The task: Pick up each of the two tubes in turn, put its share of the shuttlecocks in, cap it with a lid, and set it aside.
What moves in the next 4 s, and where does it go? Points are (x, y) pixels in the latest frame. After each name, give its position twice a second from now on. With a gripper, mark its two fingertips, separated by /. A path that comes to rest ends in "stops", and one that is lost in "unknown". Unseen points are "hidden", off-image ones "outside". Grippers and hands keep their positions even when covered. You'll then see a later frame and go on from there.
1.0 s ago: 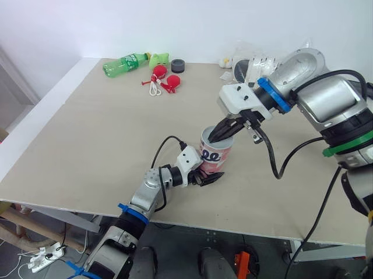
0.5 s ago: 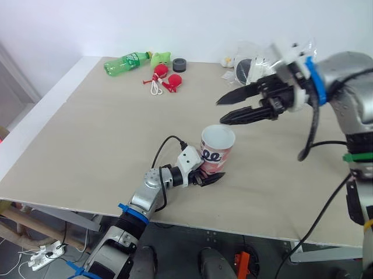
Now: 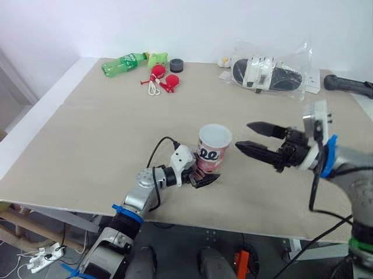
pink patterned shuttlecock tube: (212, 151) (208, 152) (207, 153) (196, 148) (185, 144) (245, 138) (304, 132) (329, 133) (332, 137)
left gripper: (221, 174)/(209, 155) (189, 184)/(179, 162) (170, 188)/(161, 164) (170, 186)/(161, 162) (170, 184)/(160, 160) (185, 170)/(174, 146) (200, 156)/(187, 132) (204, 152)/(191, 128) (201, 154)/(188, 131)
right gripper: (235, 144)/(247, 124) (216, 179)/(231, 159) (198, 177)/(212, 159) (186, 171)/(200, 155) (174, 164)/(188, 151) (227, 156)/(244, 148) (281, 147)/(300, 144) (302, 146)/(323, 146) (302, 150)/(323, 151)

